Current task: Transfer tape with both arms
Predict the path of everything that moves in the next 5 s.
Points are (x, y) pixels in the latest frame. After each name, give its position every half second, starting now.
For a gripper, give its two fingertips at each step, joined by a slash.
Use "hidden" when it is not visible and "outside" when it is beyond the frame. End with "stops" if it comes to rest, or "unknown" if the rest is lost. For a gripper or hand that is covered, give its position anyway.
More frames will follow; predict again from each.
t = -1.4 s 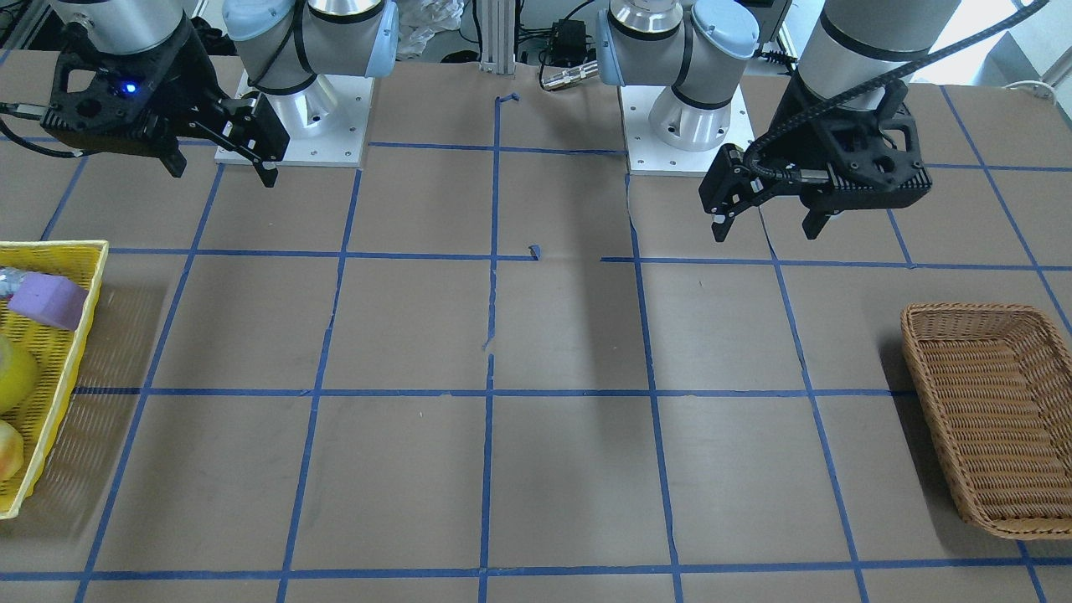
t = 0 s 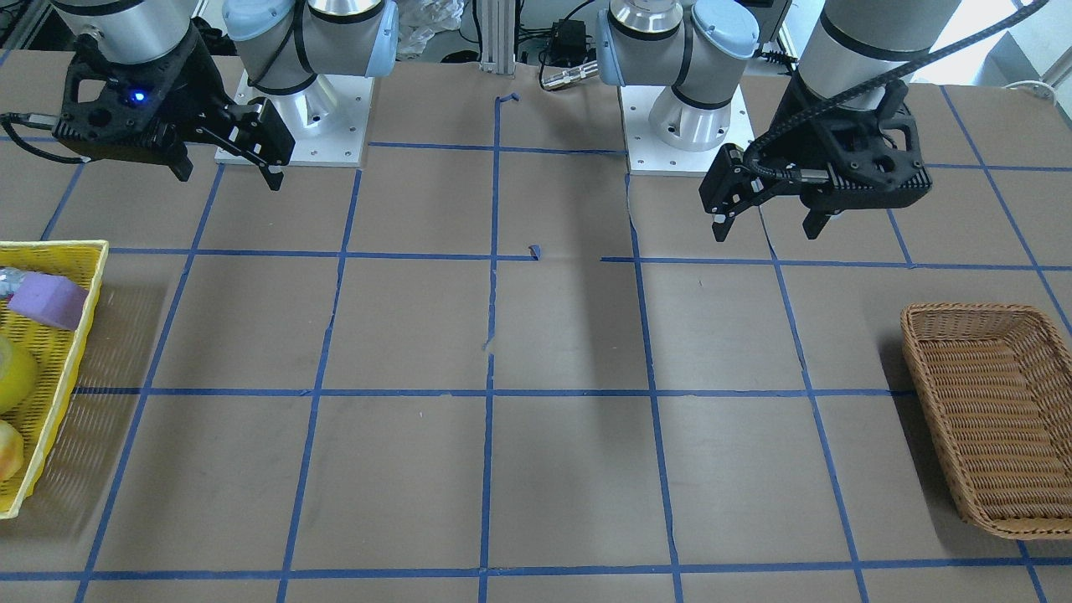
yellow tape roll: (3, 375) (3, 375) (3, 375) (3, 375) (3, 375) (3, 375) (3, 375) (3, 375) (3, 374) (6, 369) (32, 370)
robot's right gripper: (275, 183)/(192, 175) (276, 184)/(193, 176) (274, 185)/(192, 175) (261, 191)/(178, 180) (141, 235)/(60, 223) (12, 323)/outside (12, 378)/outside (32, 376)/outside (43, 372)/outside (19, 371)/(4, 368) outside

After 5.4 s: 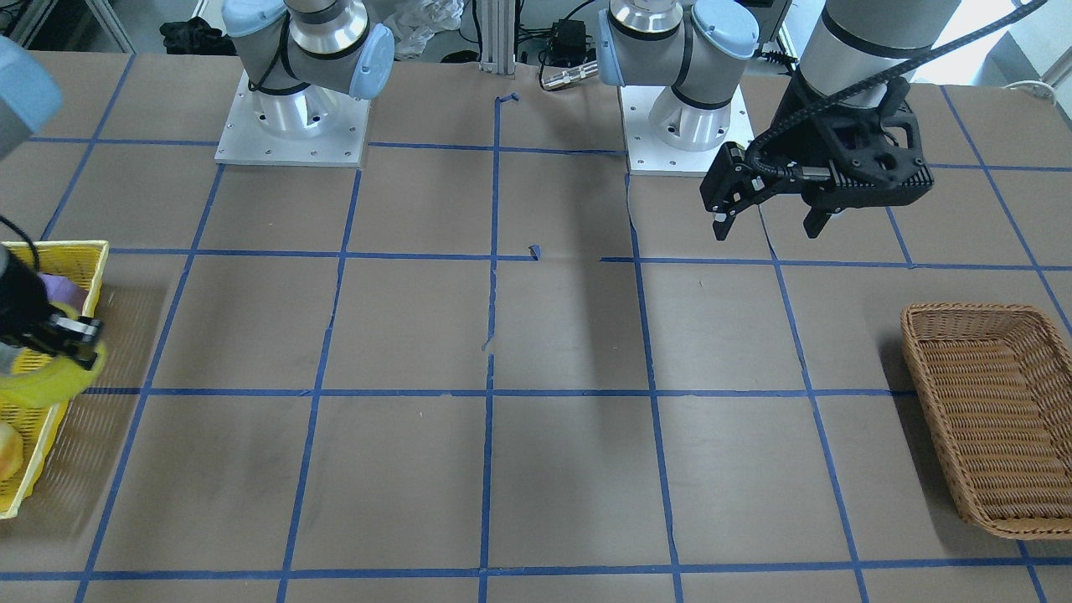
yellow tape roll: (52, 370) (192, 367) (332, 365) (473, 362) (483, 357) (488, 351) (490, 349) (490, 350) (489, 351) (497, 354) (509, 358)
robot's left gripper: (803, 231)/(721, 234) (804, 231)/(722, 234) (805, 231)/(723, 234) (805, 232)/(722, 234) (805, 232)/(723, 234) (804, 232)/(722, 234) (762, 251)/(683, 253) (630, 300)/(560, 296) (563, 328)/(503, 321) (545, 349)/(492, 343) (513, 345)/(496, 343)
robot's right gripper: (92, 360)/(74, 357) (333, 375)/(318, 369) (464, 376)/(451, 370) (506, 367)/(494, 361) (521, 358)/(509, 352) (525, 368)/(482, 347) (385, 360)/(323, 332) (266, 263)/(188, 246) (271, 217)/(190, 205) (281, 202)/(200, 197) (287, 197)/(206, 195)

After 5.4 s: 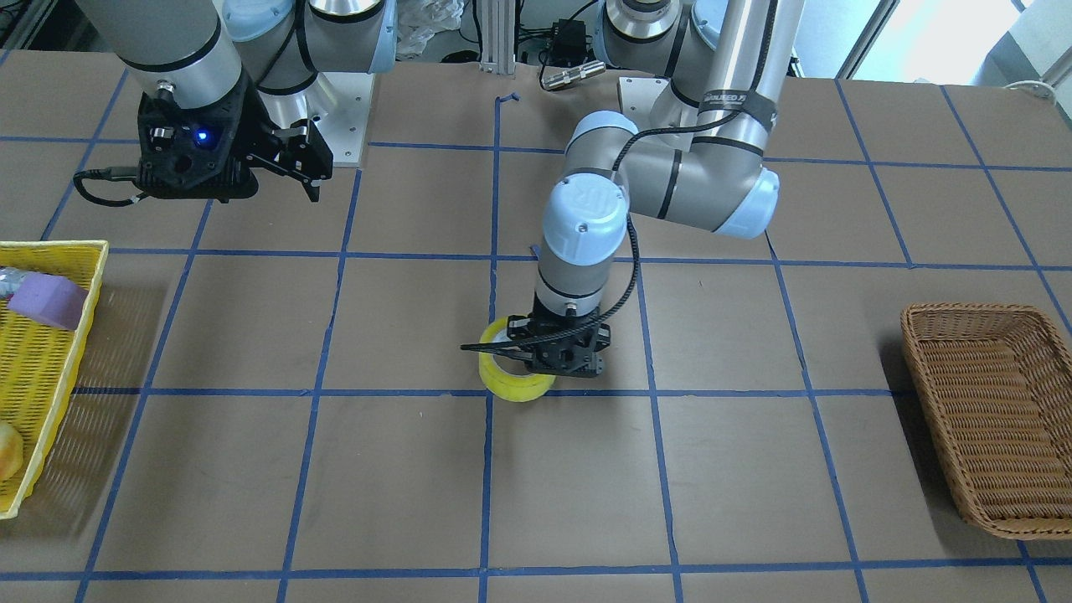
yellow tape roll: (518, 360) (703, 368) (889, 376) (982, 391) (990, 410) stops
robot's left gripper: (555, 360)/(540, 359) (721, 384)/(704, 382) (931, 391)/(914, 388) (1055, 404)/(1038, 398) (1045, 424)/(1030, 419) (1057, 434)/(1011, 416) (1046, 400)/(975, 378) (882, 316)/(803, 305) (748, 261)/(669, 258) (770, 243)/(687, 245) (767, 241)/(684, 242)
robot's right gripper: (312, 194)/(230, 195) (306, 212)/(222, 213) (294, 220)/(209, 220) (290, 222)/(204, 221) (281, 222)/(194, 220) (274, 223)/(186, 219) (274, 225)/(187, 222) (281, 228)/(194, 226) stops

